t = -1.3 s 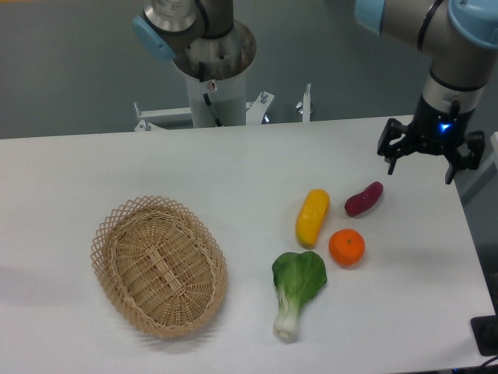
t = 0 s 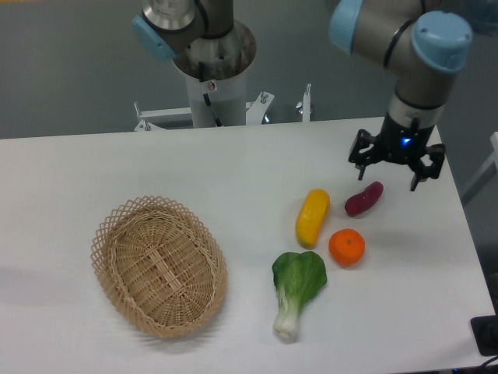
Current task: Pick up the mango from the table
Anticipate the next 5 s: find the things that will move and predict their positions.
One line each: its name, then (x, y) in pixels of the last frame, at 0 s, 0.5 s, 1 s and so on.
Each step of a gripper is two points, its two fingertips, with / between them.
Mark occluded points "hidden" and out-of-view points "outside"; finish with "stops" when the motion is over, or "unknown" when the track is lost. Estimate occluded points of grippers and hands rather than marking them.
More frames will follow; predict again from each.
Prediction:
yellow mango: (312, 218) (312, 218) (312, 218) (312, 218) (312, 218) (312, 218) (321, 219) (332, 220) (352, 217) (380, 208) (401, 193)
gripper: (411, 186)/(364, 176) (354, 197)/(312, 185) (333, 210)/(294, 198) (332, 212)/(294, 200) (332, 213)/(295, 201) (332, 216)/(295, 204) (326, 216)/(307, 210) (338, 215)/(317, 210) (365, 215)/(341, 210) (392, 207)/(365, 204) (415, 188)/(387, 184)

